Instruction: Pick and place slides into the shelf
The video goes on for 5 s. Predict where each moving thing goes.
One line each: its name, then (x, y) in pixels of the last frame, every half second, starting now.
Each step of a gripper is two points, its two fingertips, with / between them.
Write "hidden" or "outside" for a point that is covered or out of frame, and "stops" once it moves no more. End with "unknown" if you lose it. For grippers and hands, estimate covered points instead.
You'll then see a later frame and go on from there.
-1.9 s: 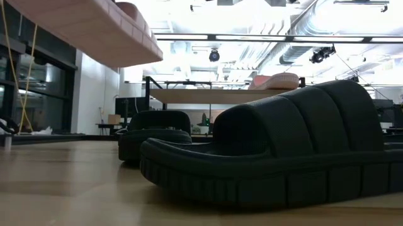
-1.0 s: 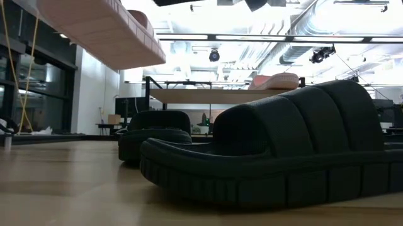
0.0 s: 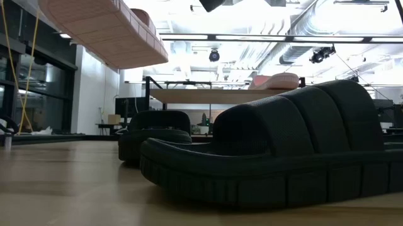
pink slide sandal: (106, 28) (109, 27) (111, 27) (110, 27) (110, 27) (110, 27) (110, 27) (111, 32) (118, 36) (133, 33) (149, 29)
robot's left gripper: (136, 32)/(136, 32) (139, 31)/(139, 32) (143, 30)/(143, 31) (143, 31)/(143, 32) (143, 30)/(143, 31) (142, 31)/(142, 32) (140, 31)/(140, 32) (137, 33)/(136, 36) (137, 31)/(137, 38) (123, 5)/(122, 8) outside
robot's right gripper: outside (105, 1)/outside (104, 8)/outside (106, 15)/outside (105, 8)/outside (104, 3)/outside (111, 9)/(113, 2) (112, 11)/(113, 5) (115, 14)/(116, 7) (122, 15)/(123, 9) outside

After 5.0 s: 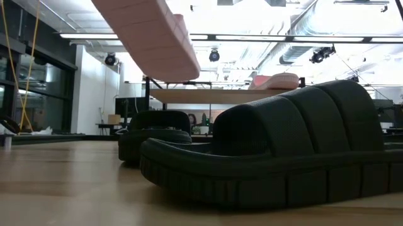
pink slide sandal: (149, 29) (163, 22) (187, 14) (204, 18) (208, 27) (212, 35) (219, 42) (223, 50) (226, 59) (229, 65) (233, 68)
robot's left gripper: outside outside outside outside outside outside (125, 16)/(130, 22) (147, 6)/(150, 9) (149, 5)/(152, 7) stops
robot's right gripper: outside outside outside outside outside (221, 10)/(220, 10) (227, 15)/(225, 16) (226, 31)/(225, 30) (237, 39)/(236, 38) (242, 55)/(240, 54) (247, 63)/(245, 62)

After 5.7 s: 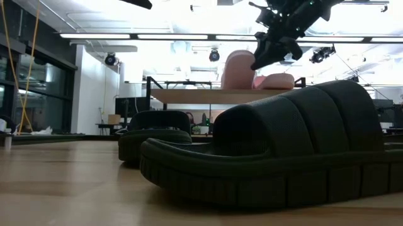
pink slide sandal: (239, 72) (242, 74) (244, 76) (247, 78) stops
robot's left gripper: (151, 8)/(152, 8) (151, 8)/(152, 9) (150, 9)/(151, 10) (150, 10)/(151, 10) (150, 10)/(151, 10) (152, 12)/(152, 13) (151, 15)/(151, 16) (152, 15)/(152, 14) (151, 14)/(147, 7) (152, 36)/(146, 32) (141, 28)/(131, 23)
robot's right gripper: (252, 69)/(249, 67) (259, 75)/(255, 73) (262, 77)/(256, 74) (269, 81)/(263, 79) (270, 81)/(264, 79) (272, 76)/(267, 73) (270, 63)/(267, 64) (258, 34)/(254, 44) (260, 25)/(255, 38) (252, 32)/(246, 46) (248, 22)/(241, 39)

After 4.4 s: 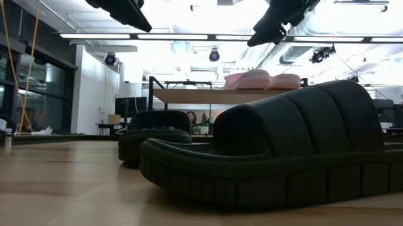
black slide sandal: (156, 136) (156, 136) (156, 136) (156, 136) (156, 136) (156, 136) (153, 136) (149, 137) (147, 136) (145, 129) (142, 114)
robot's left gripper: (155, 33)/(149, 28) (143, 29)/(133, 24) (145, 59)/(134, 61) (145, 85)/(135, 90) (148, 83)/(140, 89) (154, 100)/(146, 110) (160, 117)/(156, 127) (162, 109)/(160, 120) (162, 112)/(161, 116) (161, 114)/(161, 114) (156, 97)/(156, 98)
robot's right gripper: (254, 30)/(249, 44) (248, 24)/(242, 41) (247, 25)/(241, 40) (249, 21)/(243, 38) (253, 16)/(246, 34) (252, 18)/(245, 36) (250, 26)/(244, 43) stops

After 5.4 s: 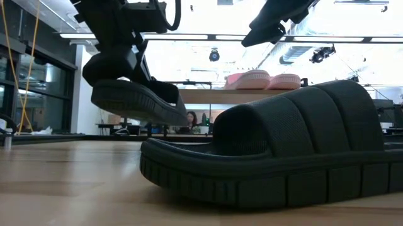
black slide sandal: (140, 102) (140, 90) (144, 68) (155, 38) (175, 21) (189, 28) (188, 53) (188, 62) (184, 70) (179, 79) (174, 78)
robot's left gripper: (154, 86)/(154, 87) (152, 74)/(152, 74) (153, 54)/(153, 55) (160, 24)/(160, 24) (159, 16)/(159, 17) (181, 15)/(181, 15) (179, 51)/(179, 51) (180, 52)/(180, 52) (174, 61)/(174, 61) (168, 74)/(168, 74) (162, 69)/(162, 69)
robot's right gripper: (251, 28)/(243, 44) (247, 43)/(241, 53) (245, 61)/(242, 67) (245, 61)/(242, 67) (243, 58)/(240, 65) (243, 55)/(239, 63) stops

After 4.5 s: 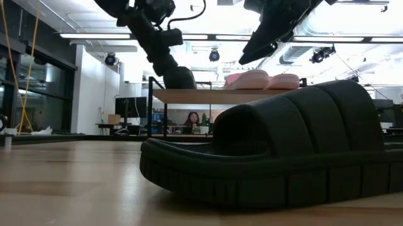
black slide sandal: (179, 79) (174, 78) (169, 78) (167, 79) stops
robot's left gripper: (168, 74)/(168, 74) (162, 69)/(162, 69) (156, 71)/(157, 72) (160, 72)/(160, 73) (163, 71)/(163, 72) (155, 66)/(159, 71) (156, 66)/(161, 72) (155, 73)/(159, 78) (164, 67)/(168, 73) (170, 62)/(174, 67) (166, 40)/(170, 42)

